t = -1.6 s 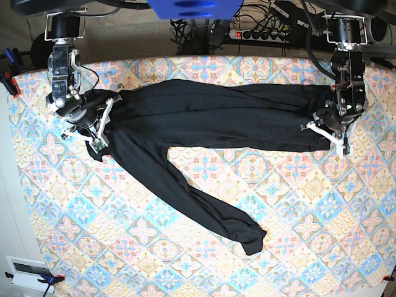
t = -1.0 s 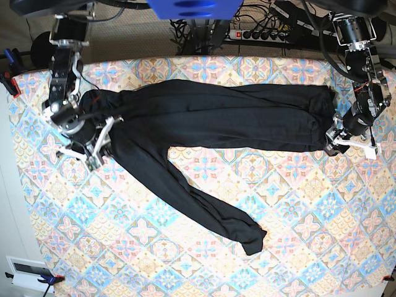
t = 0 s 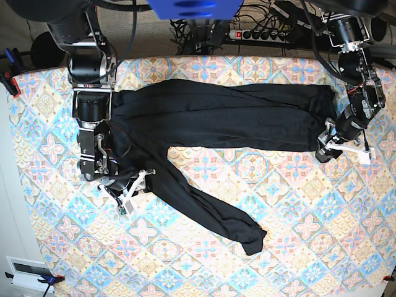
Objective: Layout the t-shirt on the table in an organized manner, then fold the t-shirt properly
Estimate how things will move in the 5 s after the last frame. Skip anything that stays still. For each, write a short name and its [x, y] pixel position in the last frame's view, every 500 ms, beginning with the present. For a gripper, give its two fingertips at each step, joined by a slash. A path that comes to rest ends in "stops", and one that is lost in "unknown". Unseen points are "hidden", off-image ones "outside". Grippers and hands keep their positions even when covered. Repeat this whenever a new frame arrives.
black long-sleeved t-shirt: [200, 135] [200, 135] [201, 134] [202, 131] [204, 127] [204, 127] [204, 127] [205, 127] [207, 122] [204, 120] [202, 118]
robot's left gripper: [329, 153]/[318, 162] [329, 153]/[318, 162] [329, 154]/[319, 162] [326, 153]/[314, 161] [310, 169]/[297, 176] [261, 187]/[248, 193] [238, 190]/[224, 194] [238, 194]/[238, 194] [283, 187]/[282, 187] [318, 154]/[318, 154] [310, 118]/[302, 120]
robot's right gripper: [149, 185]/[137, 188] [166, 179]/[153, 185] [168, 179]/[167, 179] [198, 140]/[197, 140] [208, 103]/[205, 107] [189, 106]/[180, 115] [185, 111]/[176, 120] stops

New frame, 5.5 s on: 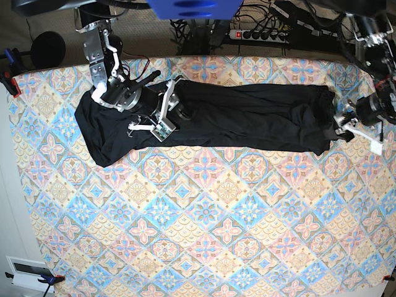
black long-sleeved t-shirt: [201, 118] [201, 118] [201, 118] [201, 118] [206, 119] [224, 122] [226, 122] stops
robot's left gripper: [343, 127]/[328, 137] [339, 126]/[324, 136] [327, 112]/[310, 118] [308, 118]/[298, 120] [308, 126]/[307, 126] [358, 153]/[356, 154] [321, 144]/[319, 144] [286, 135]/[284, 135] [277, 137]/[262, 135] [301, 148]/[286, 148] [289, 146]/[276, 148]
robot's right gripper: [186, 114]/[176, 123] [186, 115]/[176, 124] [186, 114]/[176, 123] [186, 114]/[176, 123] [186, 114]/[176, 123] [186, 115]/[177, 124] [185, 115]/[176, 124] [178, 117]/[168, 125] stops

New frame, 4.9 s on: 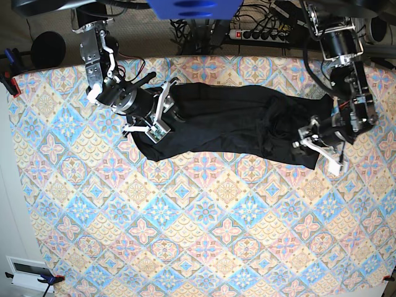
robot's left gripper: [302, 148]/[290, 151] [252, 150]/[239, 148] [337, 145]/[326, 150] [334, 135]/[323, 140] [312, 139]/[305, 139] [298, 120]/[291, 119] [328, 143]/[311, 144] [292, 135]/[283, 133] [275, 106]/[269, 104] [271, 134]/[264, 131] [255, 128]/[236, 121]

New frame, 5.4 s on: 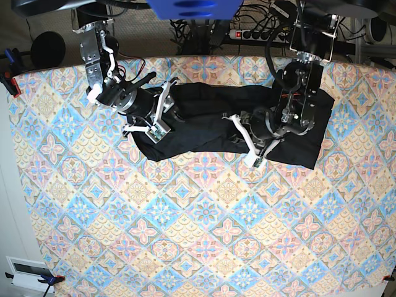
robot's left gripper: [231, 136]/[229, 136] [224, 148]/[223, 147] [258, 152]/[256, 152] [276, 130]/[262, 131] [266, 117]/[248, 116] [257, 120]/[255, 120] [244, 134]/[242, 133] [235, 143]/[234, 143] [240, 142]/[224, 142] [276, 152]/[260, 157] [277, 152]/[261, 156]
robot's right gripper: [180, 117]/[170, 125] [178, 119]/[169, 128] [140, 136]/[130, 142] [146, 143]/[135, 149] [145, 143]/[134, 149] [145, 144]/[134, 150] [145, 144]/[134, 150] [145, 143]/[134, 149] [153, 132]/[139, 138] [136, 135]/[122, 139] [161, 124]/[148, 128]

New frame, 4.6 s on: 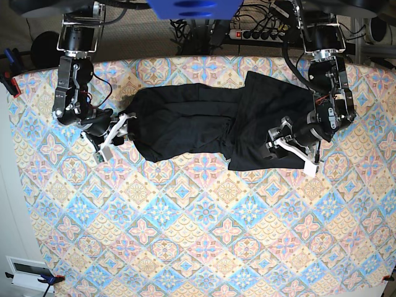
black long-sleeved t-shirt: [225, 123] [227, 122] [232, 121] [235, 120] [216, 123] [206, 126] [211, 127] [216, 127] [218, 125] [215, 126] [212, 126]
robot's left gripper: [277, 152]/[261, 156] [276, 152]/[260, 156] [286, 155]/[271, 161] [294, 156]/[279, 163] [300, 154]/[286, 161] [282, 136]/[272, 139] [253, 128]/[244, 129] [244, 128]/[234, 129] [243, 127]/[234, 129] [243, 119]/[233, 120] [248, 123]/[239, 125]
robot's right gripper: [137, 132]/[123, 136] [161, 124]/[148, 128] [182, 123]/[169, 126] [189, 119]/[184, 121] [162, 129]/[161, 129] [125, 154]/[123, 154] [146, 160]/[144, 161] [222, 155]/[220, 157] [239, 147]/[234, 152] [252, 158]/[247, 164] [202, 167]/[196, 172]

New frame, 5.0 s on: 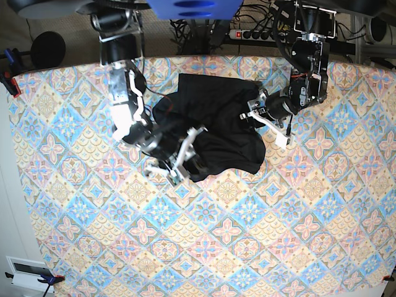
robot's left gripper: [248, 123]/[239, 125] [246, 124]/[237, 126] [246, 124]/[237, 126] [250, 129]/[241, 130] [250, 128]/[241, 130] [250, 127]/[241, 129] [250, 127]/[241, 129] [251, 128]/[241, 130] [251, 128]/[242, 130] [252, 131]/[243, 133] [253, 131]/[244, 133]
robot's right gripper: [202, 167]/[196, 172] [156, 164]/[150, 167] [179, 157]/[173, 161] [187, 148]/[182, 154] [191, 133]/[187, 139] [186, 139]/[178, 148] [183, 146]/[173, 157] [195, 144]/[186, 155] [194, 149]/[194, 150] [203, 132]/[202, 133] [194, 79]/[193, 79]

